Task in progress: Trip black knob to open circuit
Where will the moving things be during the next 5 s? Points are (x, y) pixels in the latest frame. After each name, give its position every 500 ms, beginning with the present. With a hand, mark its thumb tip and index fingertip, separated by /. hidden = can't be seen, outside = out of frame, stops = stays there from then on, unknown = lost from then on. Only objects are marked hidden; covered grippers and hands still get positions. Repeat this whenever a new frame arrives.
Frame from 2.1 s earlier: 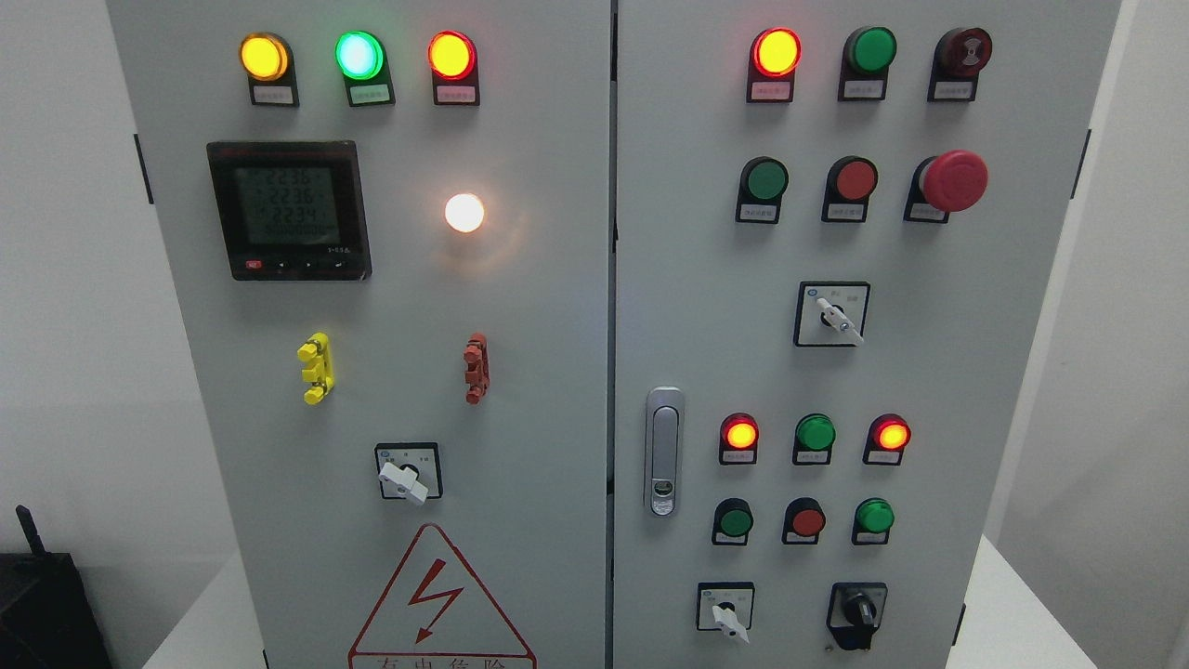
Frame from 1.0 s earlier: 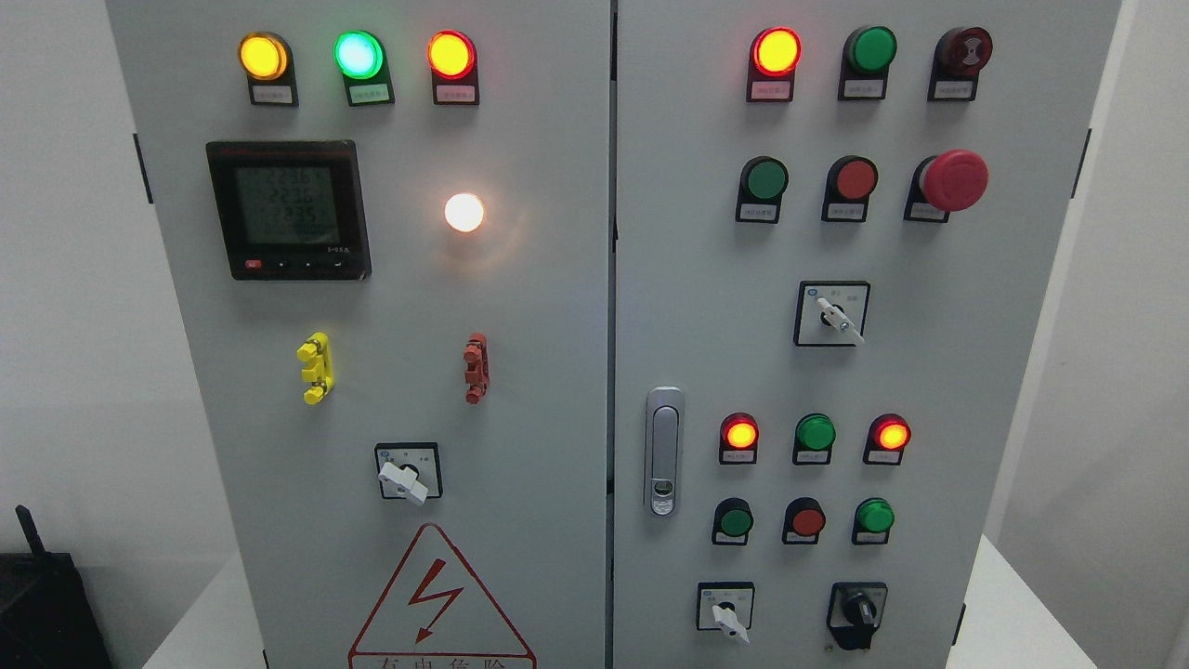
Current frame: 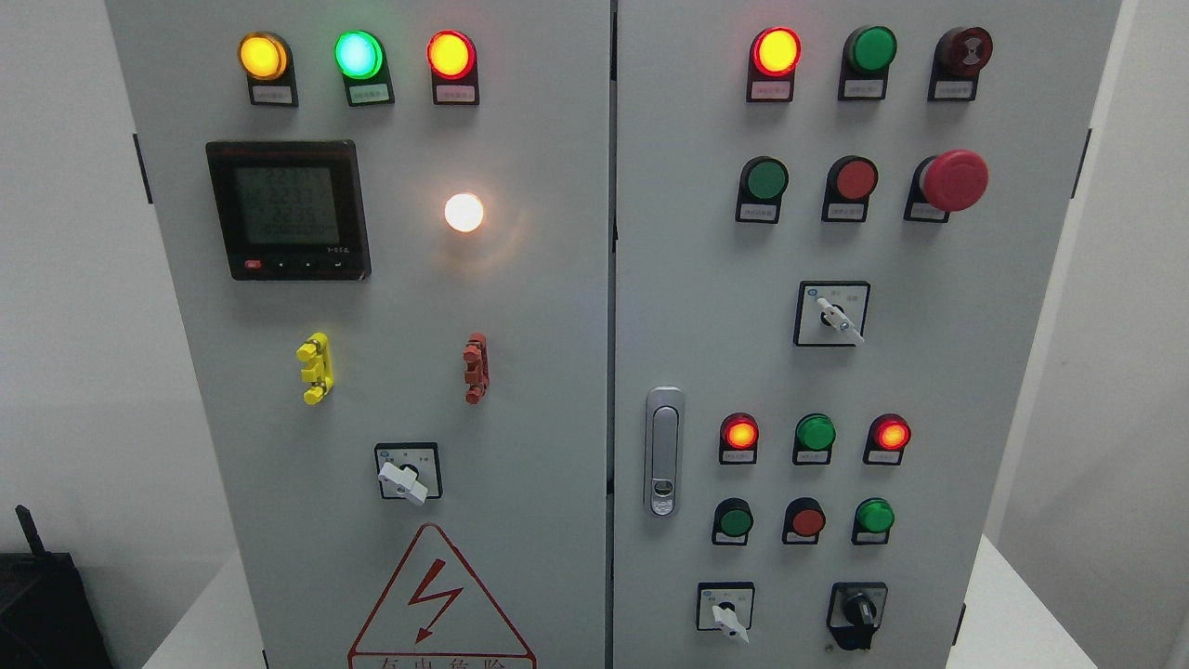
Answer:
robot hand: outside outside outside outside outside outside (934, 667)/(918, 658) (925, 667)/(905, 649) (920, 667)/(895, 645) (912, 667)/(886, 643) (904, 667)/(878, 640)

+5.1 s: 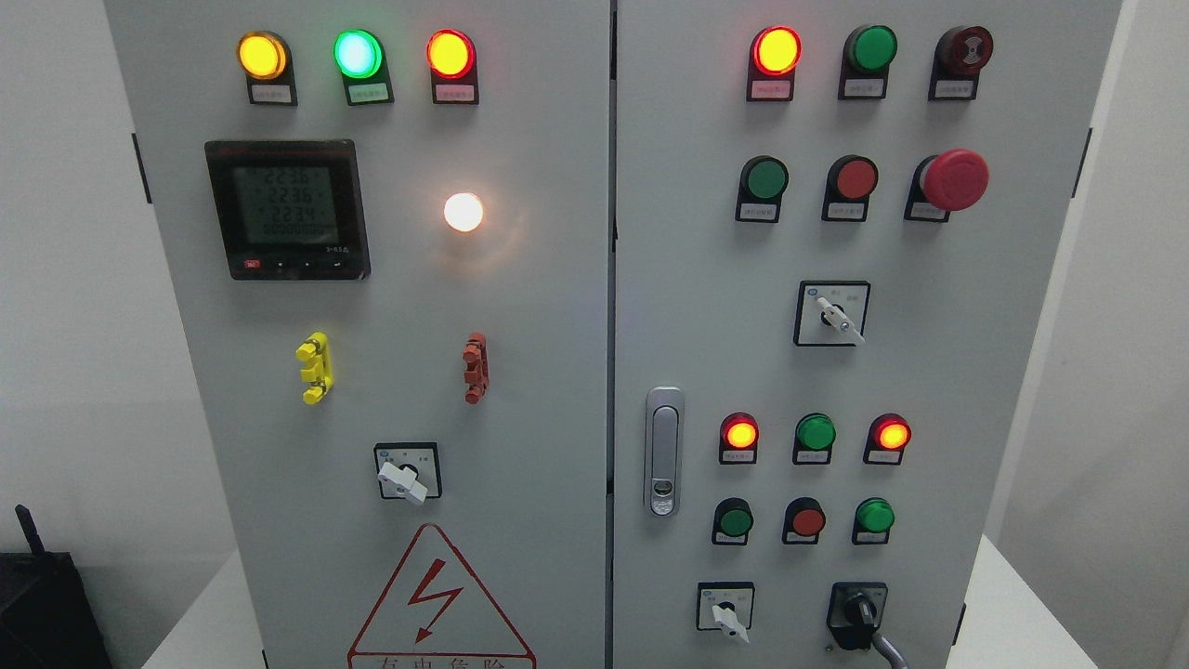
robot hand: (903, 667)/(877, 639) (900, 667)/(874, 639) (897, 667)/(871, 639) (894, 667)/(868, 639) (890, 667)/(864, 639) (887, 667)/(861, 639) (885, 667)/(858, 639) stops

